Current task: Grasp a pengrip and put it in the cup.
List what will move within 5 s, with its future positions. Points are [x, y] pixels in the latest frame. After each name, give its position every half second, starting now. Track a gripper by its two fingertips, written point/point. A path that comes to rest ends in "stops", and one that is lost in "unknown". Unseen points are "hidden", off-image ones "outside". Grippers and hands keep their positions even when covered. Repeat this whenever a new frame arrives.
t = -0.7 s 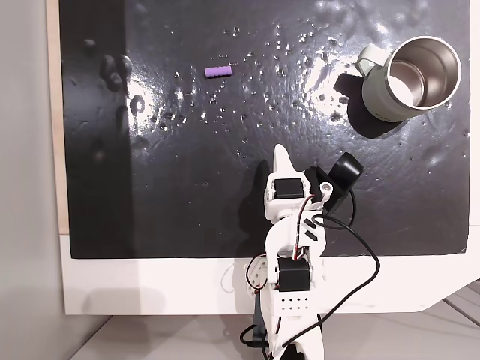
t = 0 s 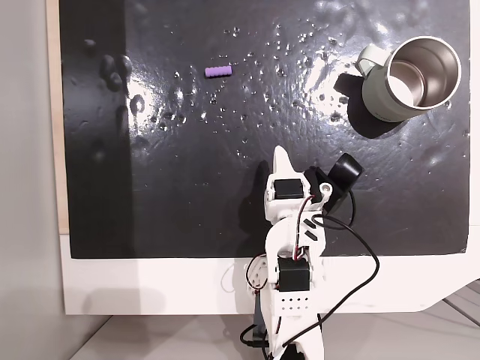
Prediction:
purple pen grip: [218, 71] [218, 71] [218, 71] hidden hidden hidden hidden hidden [247, 58] [362, 82] [429, 87]
gripper: [285, 150]/[285, 150] [270, 154]/[270, 154] [225, 116]/[226, 81] [224, 82]/[230, 37] [226, 66]/[231, 29] [217, 85]/[219, 56] [222, 87]/[223, 80] [217, 72]/[217, 71] [247, 53]/[247, 52] [379, 93]/[380, 92] [448, 92]/[449, 91]

